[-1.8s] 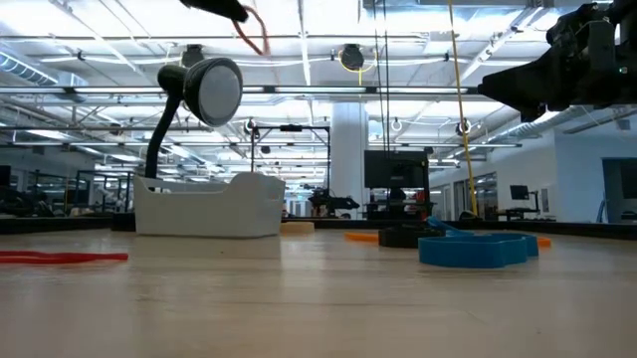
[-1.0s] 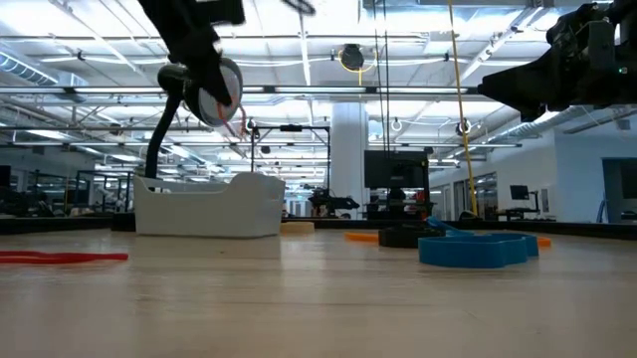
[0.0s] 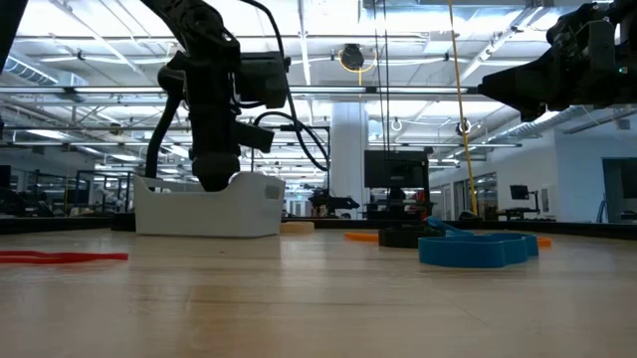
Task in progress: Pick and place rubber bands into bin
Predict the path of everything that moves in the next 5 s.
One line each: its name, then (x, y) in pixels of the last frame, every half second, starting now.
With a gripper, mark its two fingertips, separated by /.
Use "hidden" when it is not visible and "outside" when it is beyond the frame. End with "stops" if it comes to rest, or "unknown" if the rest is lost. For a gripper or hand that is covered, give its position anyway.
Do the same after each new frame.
robot's left gripper: (222, 208)/(222, 209) (222, 208)/(222, 209) (222, 207)/(222, 210) (223, 200)/(222, 206) (231, 158)/(229, 159) (195, 81)/(173, 71) (135, 117)/(97, 99) (102, 207)/(70, 200) (102, 220)/(73, 211) (87, 272)/(56, 274) (113, 252)/(91, 252)

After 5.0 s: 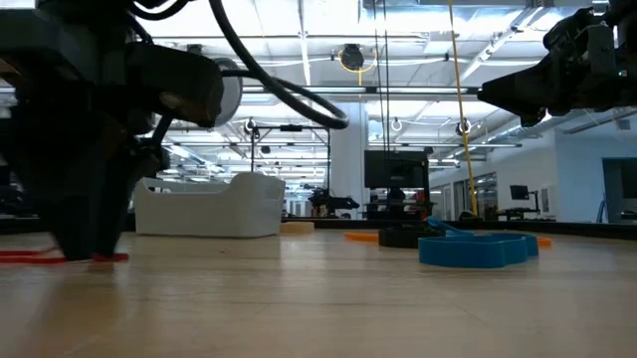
red rubber band: (60, 257) (62, 255) (62, 254) (66, 246) (216, 101) (227, 100) (222, 152) hidden hidden hidden hidden
robot's left gripper: (113, 252)/(91, 252) (113, 253)/(93, 254) (117, 251)/(108, 253) (123, 233)/(123, 233) (222, 52)/(222, 52) (234, 11)/(234, 11) (240, 114)/(240, 114) (236, 188)/(236, 188) (235, 192)/(235, 193) stops

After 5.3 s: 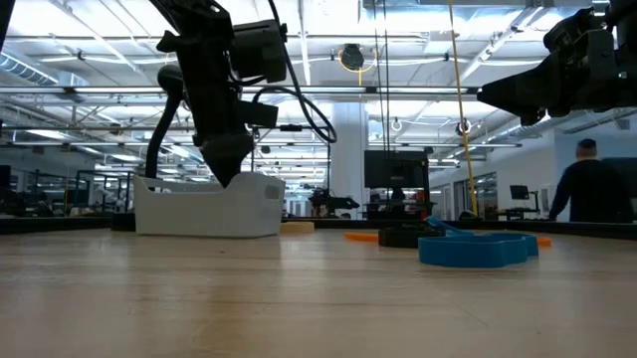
robot's left gripper: (232, 190)/(236, 196) (233, 191)/(237, 197) (250, 130)/(257, 129) (291, 88)/(297, 79) (299, 81)/(306, 74) (307, 121)/(316, 119) (307, 179)/(316, 180) (303, 195)/(314, 197) (301, 210)/(313, 213) (300, 224)/(312, 227) (299, 224)/(308, 227)

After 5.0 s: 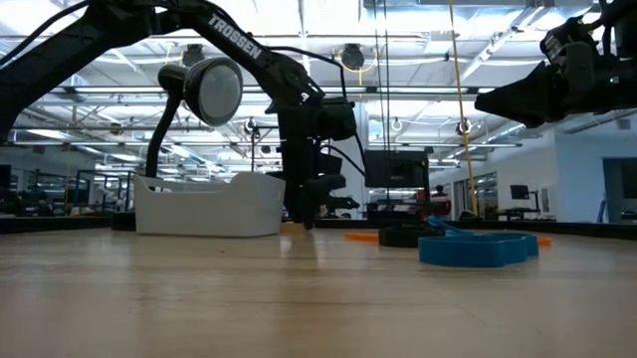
tan rubber band: (292, 228) (294, 228) (302, 210) (293, 119) (262, 88) (235, 157) hidden hidden hidden hidden hidden
robot's left gripper: (299, 224)/(308, 227) (300, 227)/(303, 227) (307, 207)/(307, 207) (320, 80)/(320, 80) (264, 46)/(264, 46) (237, 143)/(237, 143) (209, 193)/(209, 193) (213, 195)/(216, 194) (232, 173)/(234, 171) (242, 57)/(243, 53) (201, 43)/(201, 39)

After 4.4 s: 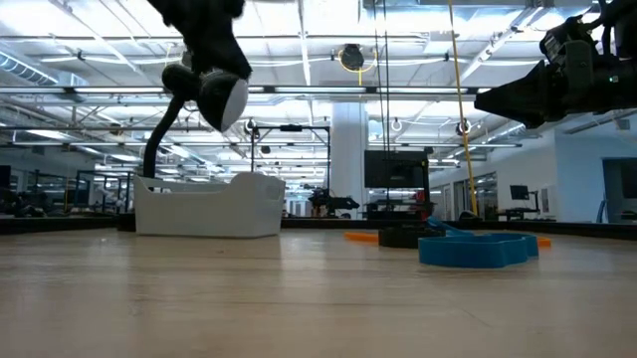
robot's left gripper: (249, 77)/(250, 73) (209, 34)/(208, 30) (182, 84)/(181, 80) (168, 101)/(167, 97) (161, 99)/(159, 94) stops
robot's right gripper: (479, 106)/(478, 108) (479, 105)/(478, 108) (479, 105)/(478, 108) (479, 106)/(478, 108) (479, 106)/(478, 108) (479, 106)/(478, 108) (480, 105)/(478, 109) (479, 103)/(477, 108) (461, 53)/(462, 57) (426, 90)/(435, 90) (420, 146)/(430, 147)

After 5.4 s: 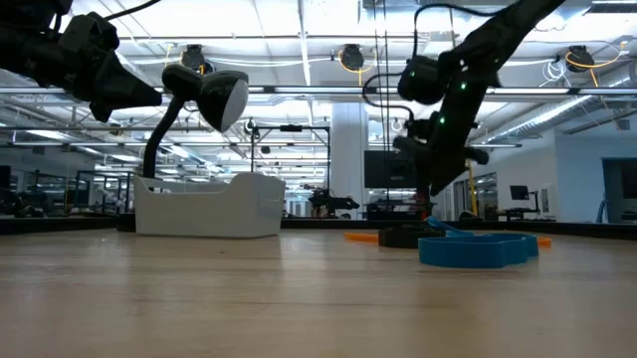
black rubber band: (418, 231) (418, 231) (418, 231) (418, 231) (418, 231) (411, 191) (400, 125) (389, 60) (317, 61) (273, 118) (253, 160)
robot's right gripper: (421, 183)/(432, 182) (417, 207)/(428, 206) (421, 216)/(432, 215) (419, 219)/(429, 217) (424, 219)/(426, 218) (407, 156)/(408, 156) (414, 63)/(414, 63) (369, 15)/(369, 15) (304, 24)/(304, 24) (263, 88)/(263, 88) (254, 134)/(254, 134)

